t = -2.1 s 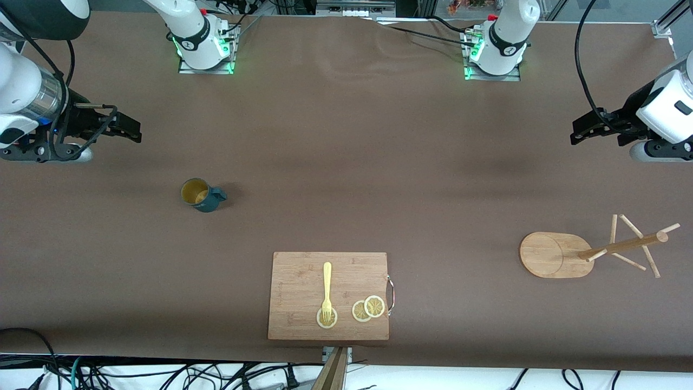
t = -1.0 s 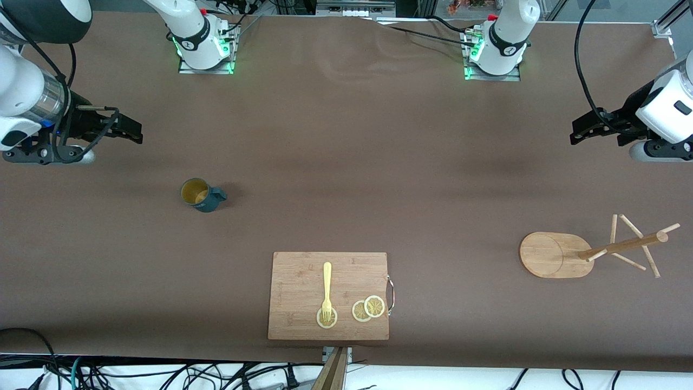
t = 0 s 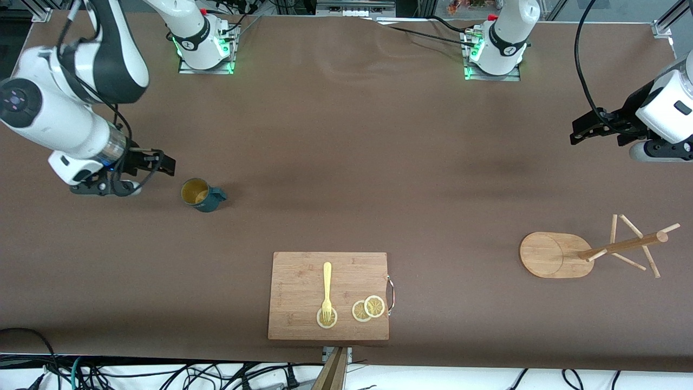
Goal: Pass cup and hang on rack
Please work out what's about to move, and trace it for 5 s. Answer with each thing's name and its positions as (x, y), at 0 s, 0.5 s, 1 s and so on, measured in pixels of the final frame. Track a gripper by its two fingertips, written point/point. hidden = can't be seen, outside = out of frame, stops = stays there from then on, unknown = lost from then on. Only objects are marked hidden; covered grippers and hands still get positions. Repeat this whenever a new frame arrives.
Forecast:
teal mug with yellow interior: (201, 195) (201, 195) (201, 195) (201, 195) (200, 194) (207, 192) (224, 189) (268, 176) (341, 158) (383, 150) (397, 147)
robot's left gripper: (573, 140)/(616, 141) (573, 140)/(616, 141) (573, 140)/(616, 141) (573, 140)/(616, 141) (573, 140)/(616, 141) (572, 140)/(615, 141) (569, 140)/(613, 142) (563, 143)/(606, 145) (566, 149)/(608, 150) (565, 151)/(607, 152) (560, 153)/(601, 154)
robot's right gripper: (137, 173)/(172, 173) (155, 191)/(186, 191) (164, 191)/(193, 191) (161, 191)/(190, 189) (172, 194)/(189, 193) (182, 194)/(184, 194) (194, 190)/(196, 190) (245, 179)/(247, 179) (326, 150)/(328, 150) (370, 149)/(371, 150) (389, 140)/(391, 141)

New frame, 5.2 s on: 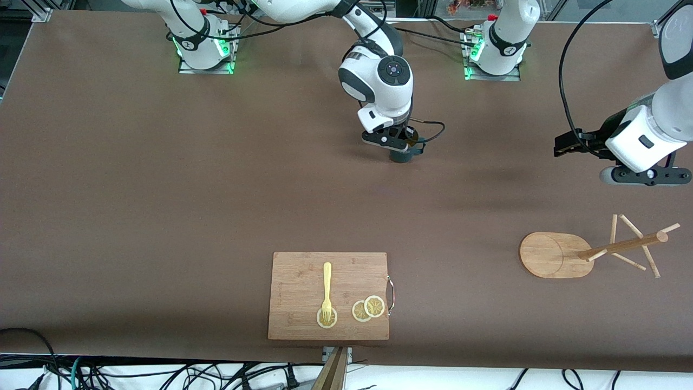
robot's left gripper: (556, 151)/(597, 153) (548, 140)/(583, 155) (552, 128)/(576, 155) (528, 119)/(541, 151) (500, 129)/(506, 161) (470, 124)/(472, 155) (453, 125)/(453, 154) (444, 130)/(445, 156) (432, 129)/(433, 155) (422, 133)/(423, 158) (421, 134)/(422, 160)
robot's right gripper: (390, 139)/(392, 140) (391, 141)/(392, 142) (386, 141)/(400, 145) (368, 145)/(389, 151) (304, 150)/(338, 159) (241, 147)/(277, 157) (178, 124)/(216, 130) (150, 123)/(190, 126) (134, 126)/(174, 128) (124, 128)/(164, 130) (122, 129)/(162, 131)

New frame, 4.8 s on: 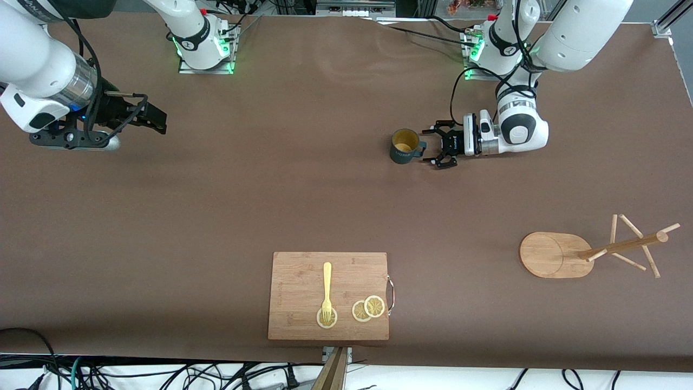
teal mug with yellow interior: (406, 146) (406, 146) (406, 146) (404, 145) (406, 147) (419, 148) (439, 148) (468, 146) (519, 144) (565, 148) (584, 160)
robot's left gripper: (422, 134)/(423, 160) (419, 133)/(420, 159) (416, 133)/(417, 157) (414, 139)/(414, 152) (414, 144)/(414, 149) (417, 147)/(418, 153) (441, 148)/(441, 154) (471, 130)/(470, 137) (528, 123)/(526, 130) (568, 125)/(564, 130) (597, 133)/(591, 137)
robot's right gripper: (123, 129)/(163, 130) (119, 130)/(160, 132) (108, 129)/(150, 131) stops

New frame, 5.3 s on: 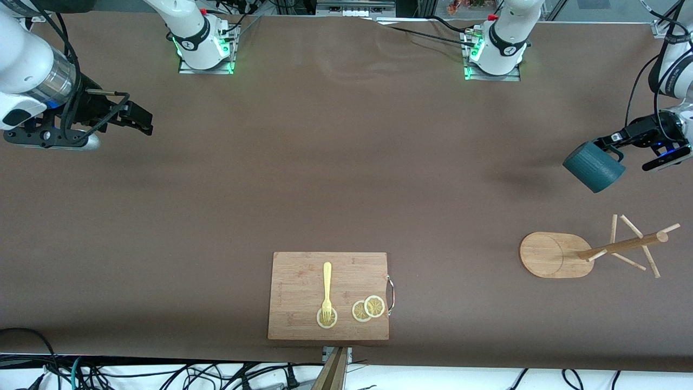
teal mug with yellow interior: (594, 167) (613, 185) (616, 198) (617, 206) (618, 213) (619, 217) (617, 221) stops
robot's left gripper: (601, 142)/(595, 146) (619, 161)/(611, 165) (622, 175)/(614, 178) (624, 184)/(616, 187) (623, 190)/(616, 192) (624, 193)/(616, 196) (636, 191)/(612, 199) (649, 181)/(614, 195) (653, 159)/(621, 174) (661, 126)/(643, 143) (634, 133)/(647, 152)

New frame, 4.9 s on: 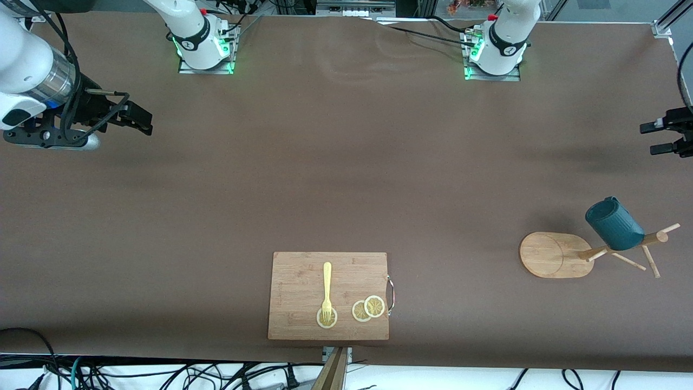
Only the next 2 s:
robot's left gripper: (639, 131)/(649, 150) (604, 144)/(632, 159) (582, 150)/(618, 151) (583, 149)/(624, 154) (575, 145)/(618, 152)

